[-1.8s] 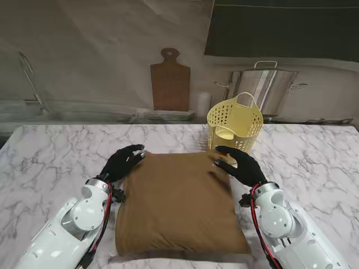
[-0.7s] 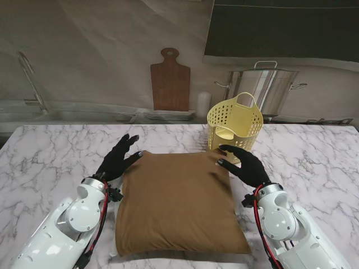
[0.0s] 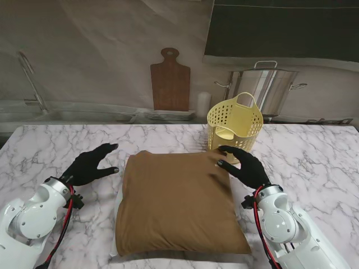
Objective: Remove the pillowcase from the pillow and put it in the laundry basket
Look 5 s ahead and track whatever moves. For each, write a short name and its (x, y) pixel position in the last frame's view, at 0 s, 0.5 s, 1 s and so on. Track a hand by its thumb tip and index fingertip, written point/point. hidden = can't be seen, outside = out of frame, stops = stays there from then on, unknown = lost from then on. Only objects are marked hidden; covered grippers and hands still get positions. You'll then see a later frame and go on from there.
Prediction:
brown pillowcase: (179, 203) (179, 203) (179, 202) (181, 202) (188, 205) (193, 207) (194, 210) (196, 215) (200, 217) stops
white pillow: (177, 203) (177, 203) (178, 203) (179, 203) (184, 205) (188, 207) (189, 210) (191, 214) (194, 216) stops
left robot hand: (118, 170)/(118, 146) (116, 195)/(121, 170) (124, 196)/(128, 173) (132, 187)/(134, 166) (146, 190)/(151, 167) (156, 196)/(164, 173) (158, 200)/(169, 180) (161, 203)/(173, 184) (161, 207)/(176, 187) (157, 208)/(174, 185) (158, 203)/(172, 178)
right robot hand: (218, 163)/(219, 147) (217, 163)/(218, 148) (217, 163)/(218, 149) (216, 164)/(217, 149) (214, 164)/(216, 149) (208, 176)/(210, 150) (202, 192)/(203, 163) (209, 197)/(209, 185) (228, 201)/(227, 192) (229, 198)/(228, 190) (220, 195)/(220, 185)

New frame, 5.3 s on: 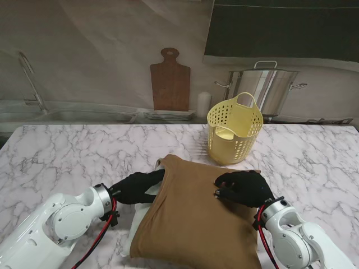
brown pillowcase: (200, 215) (203, 217) (202, 220) (200, 223) (200, 226) (200, 226) (200, 226) (201, 228) (202, 230) (201, 228) (196, 226)
white pillow: (194, 215) (196, 216) (194, 219) (193, 222) (193, 224) (193, 225) (193, 225) (194, 226) (195, 228) (195, 227) (191, 225)
left robot hand: (160, 199)/(171, 173) (173, 201)/(187, 176) (169, 210)/(186, 187) (164, 216)/(186, 193) (164, 217)/(187, 197) (162, 218)/(186, 197) (161, 218)/(184, 197) (158, 218)/(181, 197) (155, 218)/(178, 198) (155, 211)/(174, 191) (158, 198)/(172, 178)
right robot hand: (215, 193)/(215, 183) (211, 194)/(210, 181) (203, 198)/(202, 172) (199, 200)/(201, 184) (211, 199)/(215, 189) (209, 199)/(213, 181) (202, 207)/(206, 174) (211, 207)/(216, 182) (220, 208)/(226, 189) (221, 207)/(226, 193) (214, 205)/(216, 194)

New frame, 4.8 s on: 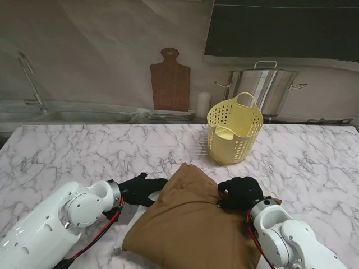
brown pillowcase: (200, 226) (190, 226) (181, 231) (177, 234) (175, 235) (175, 235) (175, 235) (175, 235) (175, 234) (180, 228) (184, 224)
white pillow: (195, 225) (184, 225) (175, 229) (171, 231) (169, 233) (169, 233) (169, 233) (169, 232) (169, 232) (173, 227) (177, 223)
left robot hand: (157, 204)/(171, 183) (159, 192)/(175, 173) (163, 196)/(182, 178) (157, 203)/(178, 185) (153, 207)/(175, 190) (152, 207)/(175, 190) (151, 206)/(173, 189) (150, 205)/(171, 188) (150, 204)/(171, 187) (152, 203)/(169, 185) (153, 204)/(168, 185)
right robot hand: (217, 205)/(220, 194) (208, 207)/(209, 195) (197, 211)/(198, 197) (195, 193)/(200, 171) (189, 187)/(195, 163) (191, 195)/(194, 182) (209, 194)/(210, 187) (206, 193)/(209, 175) (198, 209)/(199, 180) (202, 205)/(203, 184) (207, 191)/(210, 174)

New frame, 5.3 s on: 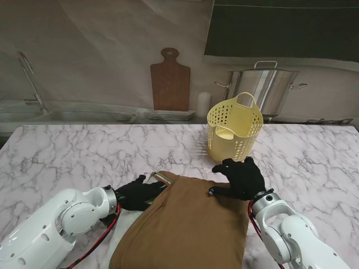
brown pillowcase: (185, 225) (185, 226) (186, 229) (185, 228) (184, 228) (183, 228) (183, 228) (181, 228) (180, 229) (183, 231) (183, 233)
white pillow: (178, 224) (178, 225) (178, 227) (177, 226) (177, 226) (176, 226) (175, 226) (174, 227) (174, 227) (175, 229) (175, 231)
left robot hand: (153, 206)/(169, 188) (154, 206)/(171, 188) (155, 207)/(173, 189) (152, 206)/(168, 189) (150, 207)/(166, 190) (149, 208)/(165, 191) (148, 208)/(163, 192) (147, 208)/(161, 191) (146, 209)/(161, 189) (146, 210)/(164, 192) (146, 209)/(165, 192)
right robot hand: (209, 192)/(213, 170) (187, 210)/(185, 176) (198, 206)/(201, 191) (199, 205)/(196, 184) (198, 201)/(195, 184) (198, 196)/(195, 184) (197, 193)/(193, 183) (196, 195)/(186, 175) (194, 195)/(185, 177) (202, 199)/(197, 192) (206, 203)/(200, 197)

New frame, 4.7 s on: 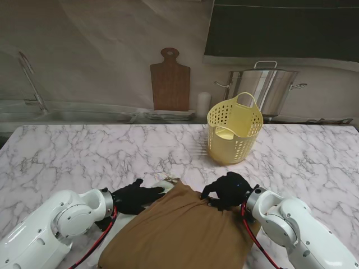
brown pillowcase: (184, 233) (182, 233) (181, 232) (180, 224) (182, 222) (184, 223) (190, 225) (188, 228) (186, 227) (187, 228) (189, 230)
white pillow: (176, 231) (174, 230) (173, 229) (173, 222) (174, 221) (176, 221) (181, 222) (179, 225) (178, 225) (179, 227) (180, 228)
left robot hand: (146, 210)/(165, 194) (145, 208)/(165, 190) (151, 197)/(163, 177) (148, 190)/(158, 170) (153, 192)/(162, 171) (160, 194)/(168, 174) (171, 198)/(181, 178) (171, 206)/(181, 186) (162, 208)/(177, 190) (158, 209)/(173, 192) (158, 209)/(173, 194)
right robot hand: (209, 203)/(202, 197) (204, 202)/(199, 197) (201, 199)/(198, 194) (193, 183)/(190, 178) (192, 190)/(188, 171) (194, 202)/(188, 166) (195, 202)/(191, 165) (196, 201)/(184, 167) (191, 199)/(186, 187) (198, 201)/(196, 190) (205, 204)/(203, 193)

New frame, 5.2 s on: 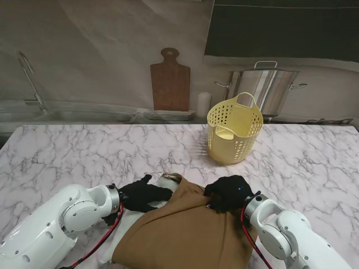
brown pillowcase: (189, 230) (199, 231) (191, 228) (184, 229) (183, 228) (183, 226) (183, 227) (188, 218) (191, 207) (186, 204) (183, 202)
white pillow: (180, 228) (189, 228) (182, 226) (176, 226) (175, 225) (175, 224) (175, 225) (180, 216) (184, 204) (179, 202) (177, 200)
left robot hand: (158, 210)/(173, 194) (159, 211)/(177, 198) (155, 208)/(172, 188) (156, 203)/(171, 174) (160, 197)/(170, 178) (162, 188)/(169, 175) (165, 180)/(168, 175) (162, 170)/(166, 160) (154, 159)/(157, 138) (147, 155)/(148, 132) (146, 153)/(146, 132)
right robot hand: (208, 206)/(205, 194) (233, 203)/(229, 197) (218, 203)/(215, 197) (206, 206)/(201, 199) (204, 207)/(199, 195) (202, 205)/(204, 171) (195, 216)/(196, 186) (198, 200)/(199, 177) (199, 185)/(196, 170) (193, 184)/(187, 171) (189, 181)/(184, 168)

